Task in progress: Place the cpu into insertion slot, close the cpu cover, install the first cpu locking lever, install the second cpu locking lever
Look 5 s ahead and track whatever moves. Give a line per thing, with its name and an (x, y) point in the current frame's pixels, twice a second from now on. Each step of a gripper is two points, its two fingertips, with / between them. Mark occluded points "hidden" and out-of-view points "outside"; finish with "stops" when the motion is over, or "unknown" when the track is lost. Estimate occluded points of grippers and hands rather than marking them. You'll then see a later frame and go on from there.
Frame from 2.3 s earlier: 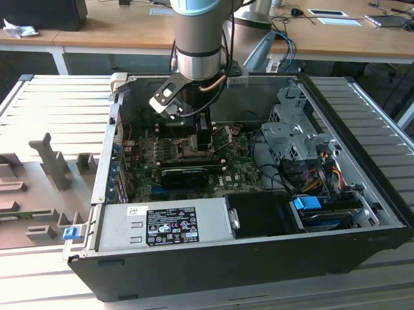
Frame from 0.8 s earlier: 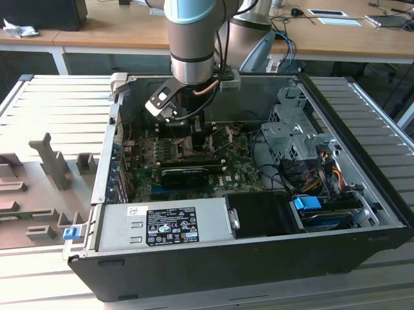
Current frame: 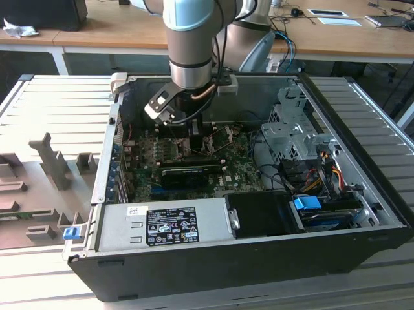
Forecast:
gripper: (197, 159)/(195, 145) (196, 159)/(195, 146) (196, 160)/(195, 147) (196, 161)/(195, 145) (197, 158)/(195, 143) (196, 154)/(195, 146) (196, 149)/(196, 149) (196, 149)/(196, 149) (196, 148)/(196, 147) (197, 147)/(197, 147) (199, 147)/(199, 147)

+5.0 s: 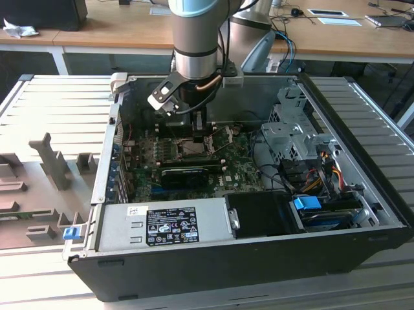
gripper: (199, 147)/(199, 147) (199, 146)/(199, 146) (199, 143)/(199, 143) (200, 142)/(200, 142) (200, 142)/(200, 142) (200, 142)/(200, 142) (200, 142)/(200, 141) (200, 140)/(200, 140) (200, 139)/(200, 139) (203, 138)/(203, 138) (205, 136)/(205, 136)

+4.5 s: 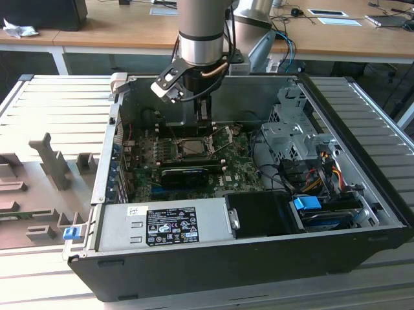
gripper: (203, 138)/(203, 138) (205, 136)/(205, 136) (207, 135)/(207, 135) (208, 134)/(207, 134) (210, 133)/(210, 133) (214, 133)/(214, 133) (218, 133)/(218, 133) (220, 133)/(220, 133) (221, 133)/(221, 133) (224, 133)/(224, 133) (226, 133)/(226, 133)

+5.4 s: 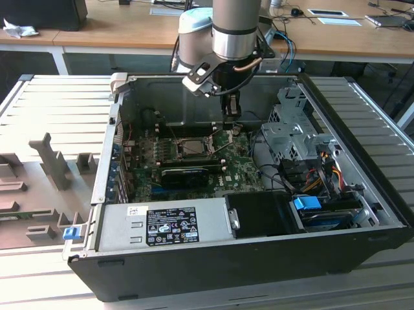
metal CPU socket cover: (221, 139) (221, 139) (221, 139) (221, 139) (220, 139) (219, 139) (218, 138) (215, 138) (214, 137) stops
gripper: (229, 134)/(229, 134) (235, 135)/(235, 135) (239, 136)/(239, 136) (241, 137)/(241, 137) (240, 138)/(240, 137) (236, 137)/(236, 137) (232, 138)/(232, 137) (227, 138)/(227, 138) (225, 138)/(225, 138) (222, 138)/(222, 138) (219, 138)/(219, 138)

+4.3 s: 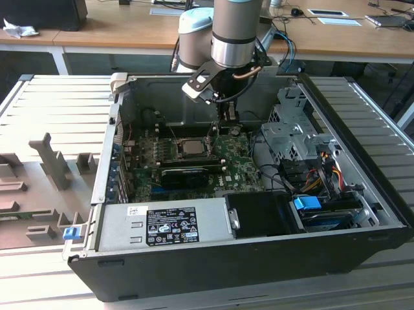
metal CPU socket cover: (213, 137) (211, 137) (209, 137) (200, 142) (194, 147) stops
gripper: (223, 138)/(223, 138) (220, 138)/(220, 138) (216, 138)/(216, 138) (211, 139)/(211, 138) (208, 140)/(207, 139) (202, 142)/(202, 142) (198, 143)/(198, 143) (192, 144)/(192, 143) (191, 143)/(191, 143) stops

